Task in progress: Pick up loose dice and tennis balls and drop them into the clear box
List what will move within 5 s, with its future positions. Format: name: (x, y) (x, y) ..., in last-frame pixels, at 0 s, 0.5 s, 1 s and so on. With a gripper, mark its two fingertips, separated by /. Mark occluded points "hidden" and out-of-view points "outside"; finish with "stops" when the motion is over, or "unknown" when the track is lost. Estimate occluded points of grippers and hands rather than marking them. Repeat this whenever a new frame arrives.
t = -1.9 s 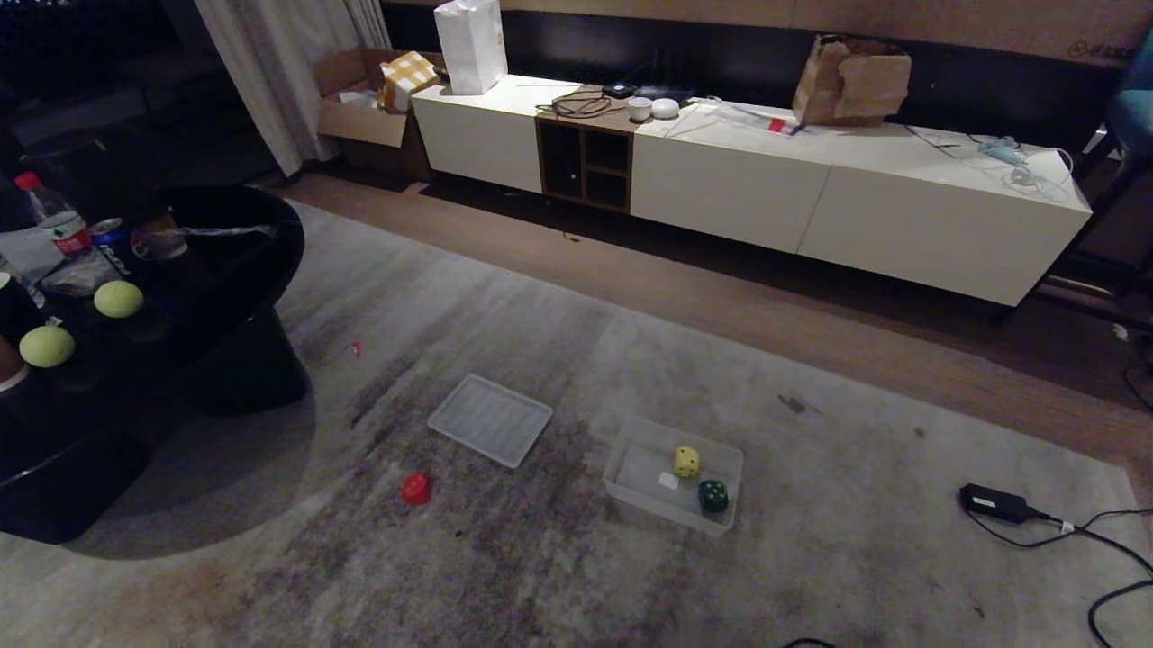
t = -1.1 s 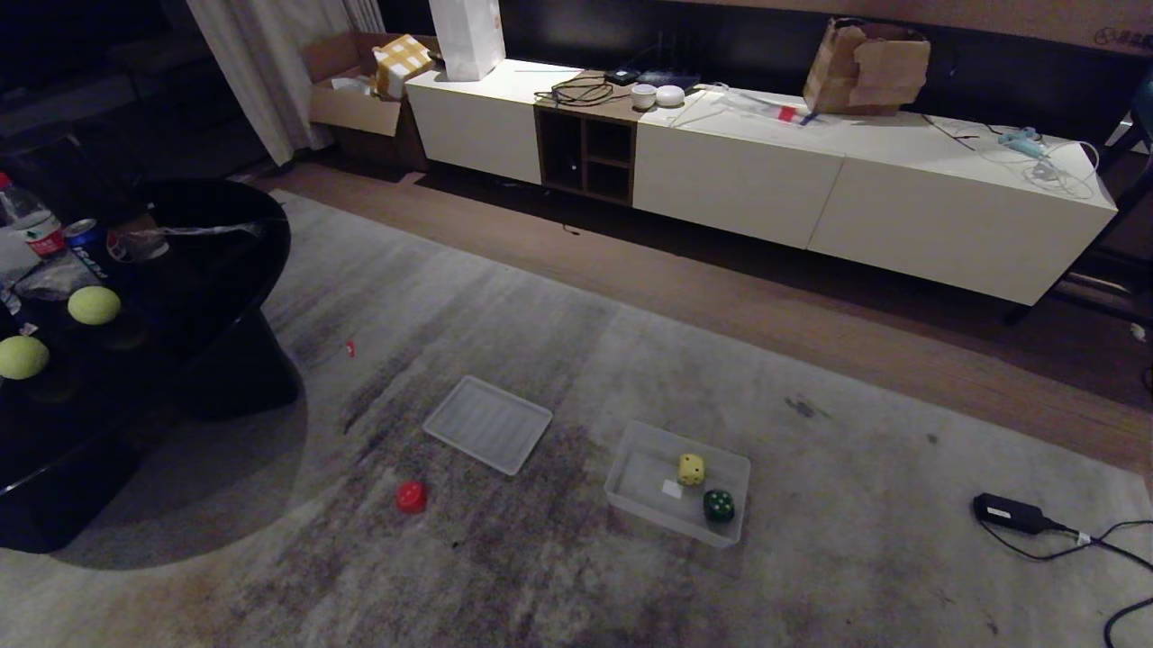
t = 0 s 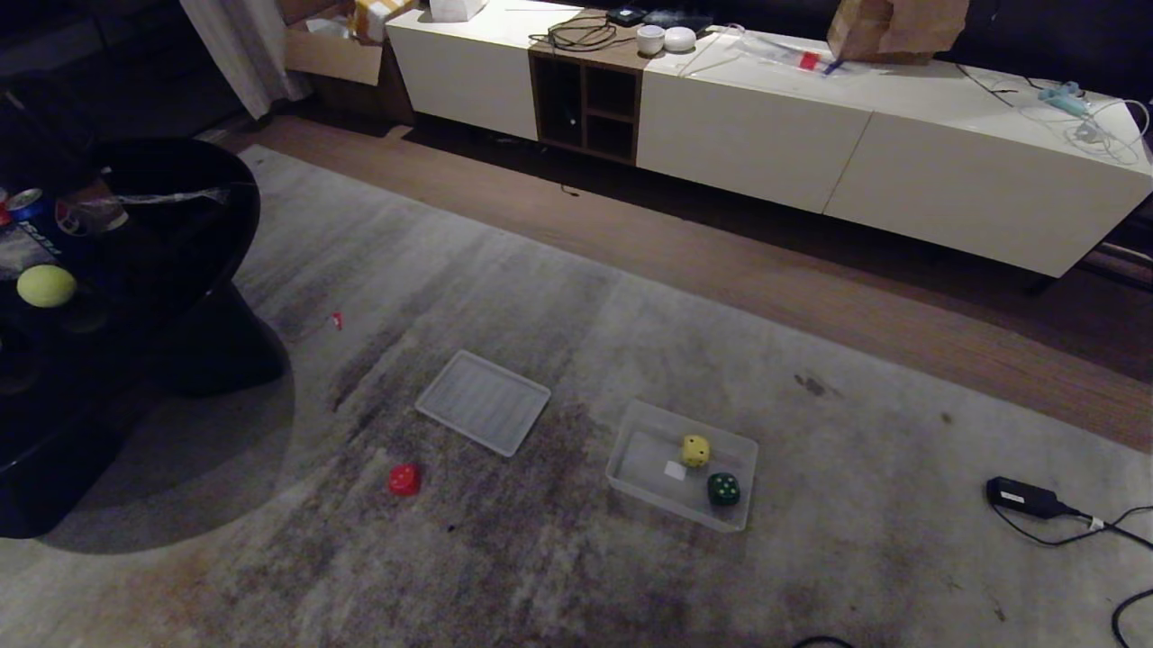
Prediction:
peach die: hidden hidden hidden hidden hidden hidden hidden hidden hidden (1104, 495) (986, 394)
red die: (405, 479) (397, 455) (389, 432) (378, 409) (365, 387) (349, 365) (329, 344) (315, 330) stops
robot's right gripper: outside outside outside outside outside outside outside outside outside (1132, 546)/outside (950, 373)/(989, 393)

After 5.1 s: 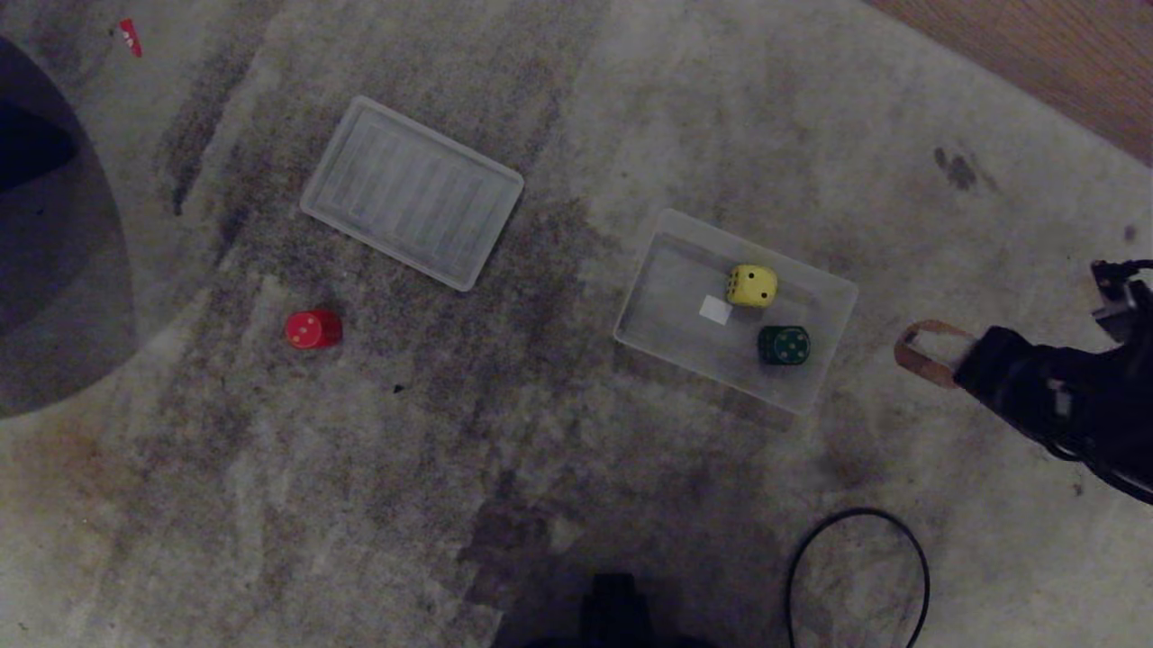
peach die: (939, 353) (826, 337) (724, 347) (724, 324) (724, 322) (724, 322) (724, 322) (724, 322) (722, 327) (714, 341) (704, 362)
red die: (314, 329) (314, 329) (314, 329) (314, 329) (314, 329) (314, 329) (314, 329) (314, 329) (318, 333) (333, 348) (353, 369)
robot's right gripper: (917, 341)/(950, 364) (794, 330)/(819, 347) (753, 326)/(789, 349) (811, 353)/(841, 373) (988, 473)/(989, 473) outside outside stops

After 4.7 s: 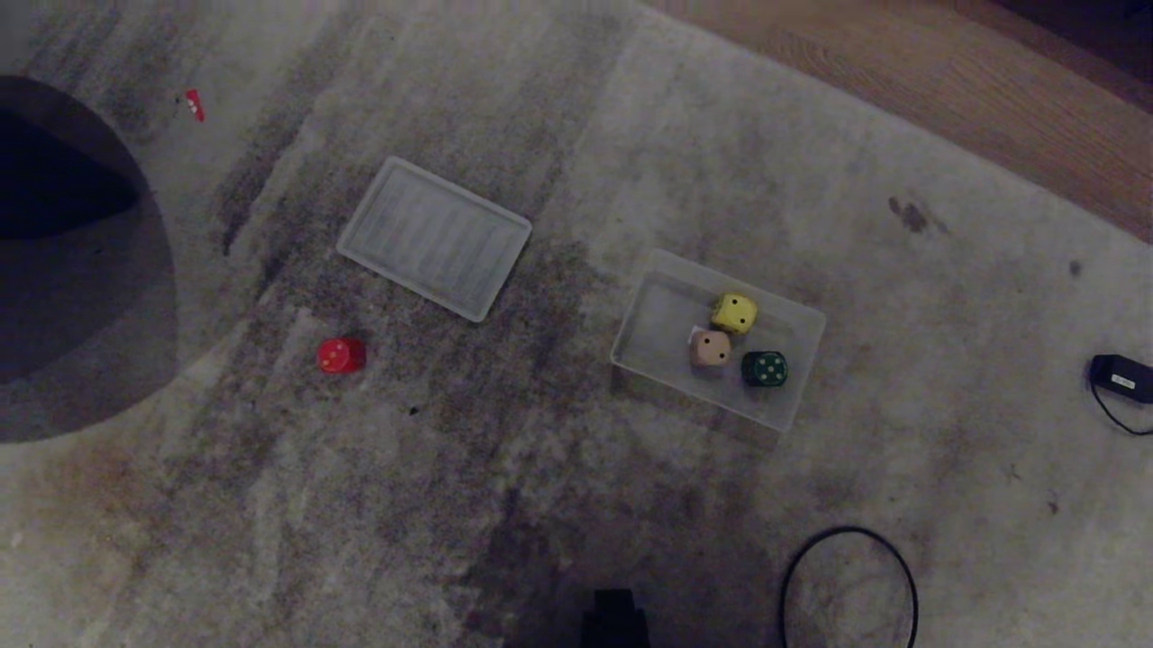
peach die: (710, 347) (701, 369) (696, 393) (689, 417) (685, 439) (681, 462) (679, 488) (677, 512) (677, 528) (703, 544) (787, 574)
red die: (340, 355) (359, 376) (372, 400) (385, 422) (395, 445) (402, 468) (408, 493) (413, 518) (414, 535) (440, 532) (524, 501)

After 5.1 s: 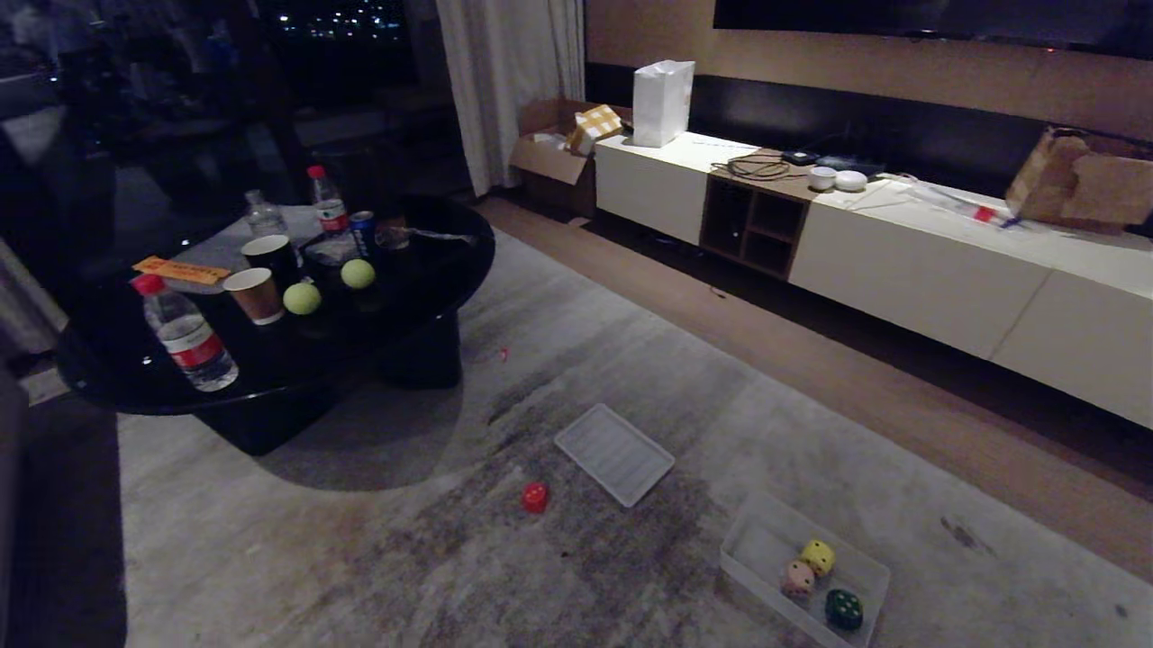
peach die: (798, 578) (908, 642) hidden hidden hidden hidden hidden hidden hidden hidden hidden
red die: (535, 497) (628, 490) (710, 502) (710, 502) (713, 516) (718, 536) (726, 559) (726, 541) (728, 517) (733, 494) (737, 470)

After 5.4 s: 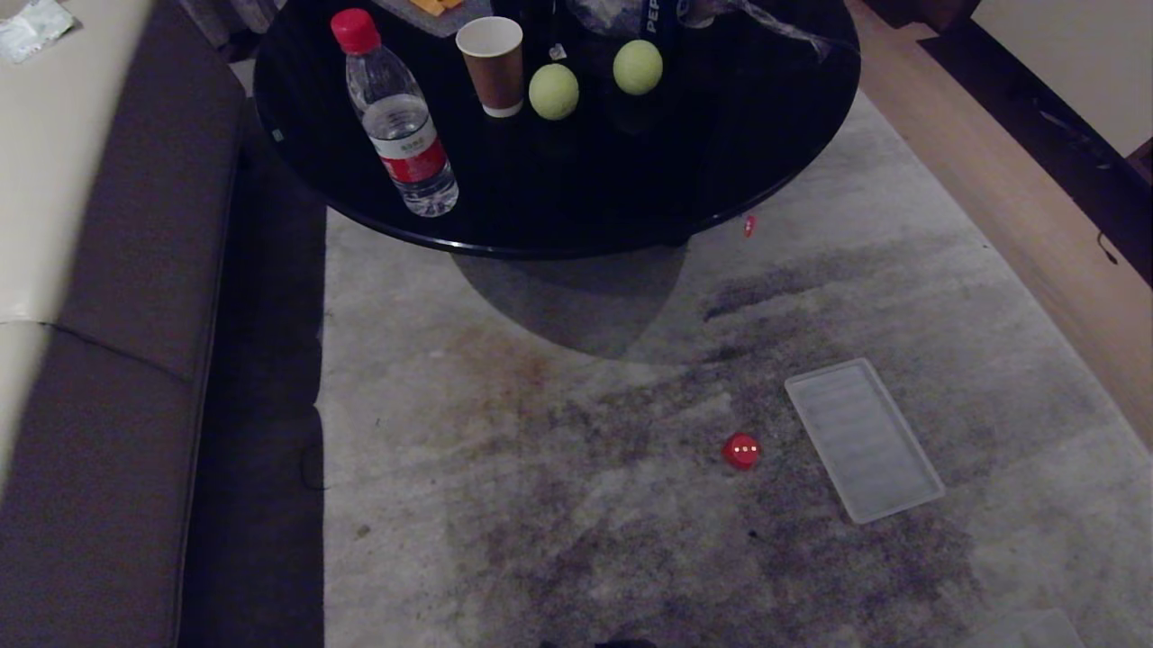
red die: (740, 452) (748, 429) (758, 410) (767, 392) stops
robot's right gripper: outside outside outside outside outside (1102, 519)/(1104, 519) (896, 475)/(898, 475) (789, 450)/(827, 454) (757, 423)/(809, 428) (745, 398)/(803, 406) (743, 392)/(790, 397)

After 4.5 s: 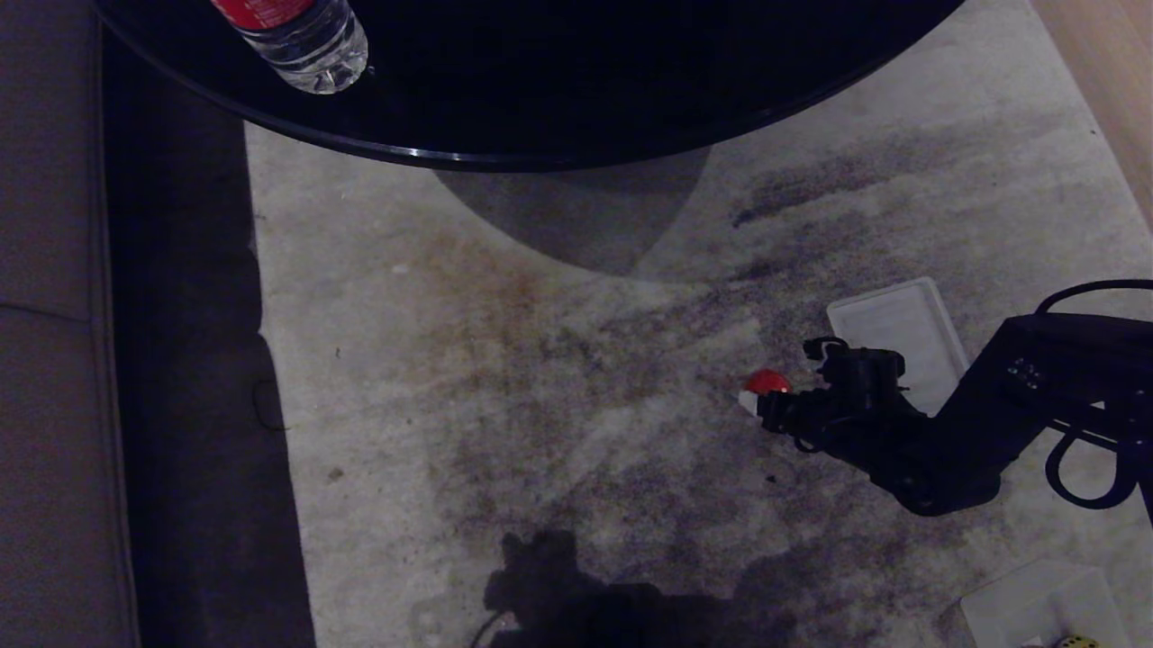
red die: (767, 391) (767, 391) (769, 391) (838, 409) (960, 475) (1094, 603) (1138, 646) (1151, 646) stops
robot's right gripper: (744, 398)/(803, 405) (744, 390)/(788, 395) (753, 391)/(784, 392) (803, 410)/(838, 411) (936, 465)/(983, 467) outside outside outside stops

